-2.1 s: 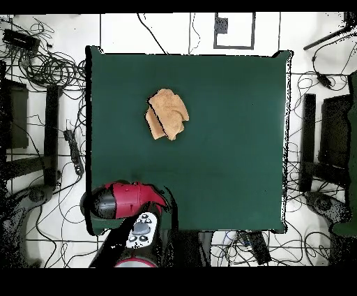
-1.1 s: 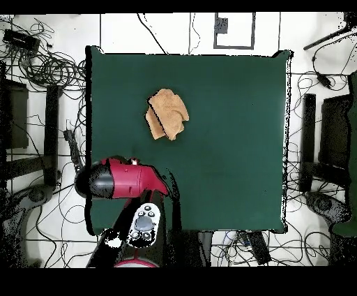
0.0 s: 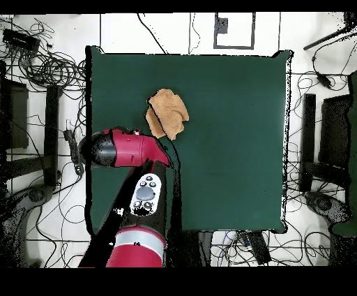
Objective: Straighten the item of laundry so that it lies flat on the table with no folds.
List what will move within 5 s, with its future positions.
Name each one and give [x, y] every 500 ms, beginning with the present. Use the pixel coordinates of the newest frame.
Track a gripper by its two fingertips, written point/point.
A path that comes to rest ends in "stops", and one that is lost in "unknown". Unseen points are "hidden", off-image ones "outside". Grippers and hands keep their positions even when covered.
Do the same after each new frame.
orange towel: [167, 114] [167, 114] [167, 114] [167, 113] [168, 112] [170, 111] [172, 110] [173, 109] [174, 106] [176, 103] [177, 101]
gripper: [130, 133]/[141, 133] [135, 130]/[146, 130] [140, 119]/[151, 120] [139, 110]/[150, 111] [145, 101]/[156, 102] [150, 97]/[162, 98] [157, 96]/[168, 97] [159, 94]/[170, 95] [163, 91]/[174, 91] [176, 84]/[187, 84] [186, 80]/[197, 79]

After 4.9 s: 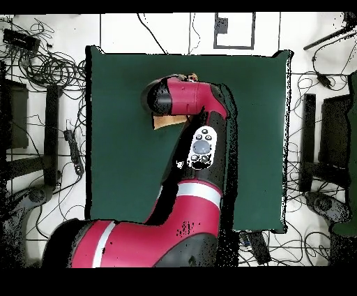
orange towel: [177, 101] [178, 101] [178, 101] [178, 101] [178, 101] [179, 101] [197, 97] [204, 95] [204, 100] [204, 103] [206, 103]
gripper: [183, 80]/[195, 80] [186, 81]/[197, 80] [186, 81]/[197, 80] [191, 81]/[192, 81] [191, 80]/[192, 80] [195, 80]/[196, 80] [213, 73]/[213, 73] [216, 72]/[217, 72] [216, 78]/[216, 78] [216, 80]/[216, 80] [218, 81]/[218, 81]

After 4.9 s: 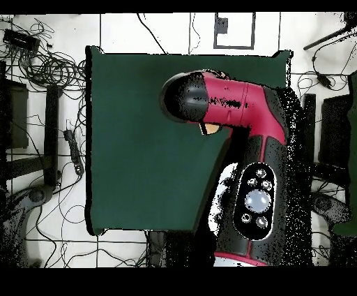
orange towel: [205, 103] [212, 104] [224, 104] [230, 105] [226, 98] [220, 96] [212, 96] [199, 100] [177, 109] [164, 113] [157, 114]
gripper: [217, 81]/[217, 81] [226, 80]/[227, 80] [241, 82]/[241, 82] [242, 84]/[243, 84] [226, 80]/[227, 80] [203, 82]/[203, 82] [193, 91]/[194, 91] [179, 98]/[179, 98] [149, 105]/[150, 105] [139, 108]/[150, 111] [142, 106]/[154, 109]

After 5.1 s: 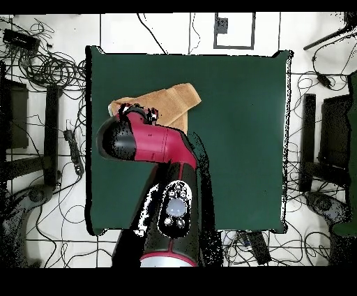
gripper: [143, 105]/[155, 109] [145, 107]/[157, 110] [153, 110]/[164, 113] [165, 113]/[176, 117] [186, 112]/[196, 117] [185, 114]/[196, 118] [178, 112]/[188, 117] [175, 115]/[185, 120] [174, 121]/[184, 125] [174, 122]/[184, 126] [177, 122]/[187, 127]

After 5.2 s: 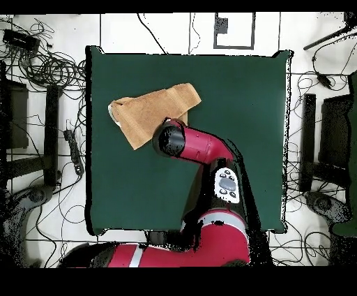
orange towel: [155, 114] [155, 114] [155, 114] [155, 114] [156, 114] [156, 114] [156, 114] [164, 120] [176, 126] [193, 131] [212, 138]
gripper: [177, 124]/[187, 128] [175, 130]/[185, 134] [175, 129]/[185, 133] [176, 129]/[184, 133] [180, 131]/[180, 131] [180, 131]/[180, 131] [180, 131]/[180, 131] [189, 136]/[189, 136] [203, 139]/[203, 139] [221, 143]/[221, 143] [240, 153]/[240, 153]

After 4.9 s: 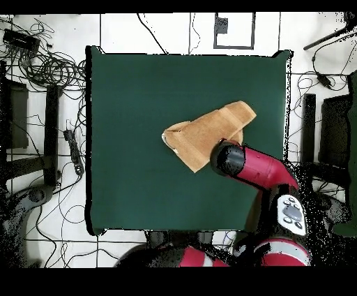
orange towel: [210, 136] [220, 146] stops
gripper: [236, 149]/[236, 149] [244, 163]/[244, 163] [237, 160]/[247, 166] [238, 159]/[248, 165] [235, 159]/[245, 165] [230, 158]/[240, 163] [228, 156]/[238, 161] [222, 153]/[232, 158] [212, 151]/[221, 156] [204, 156]/[213, 162] [197, 159]/[206, 164]

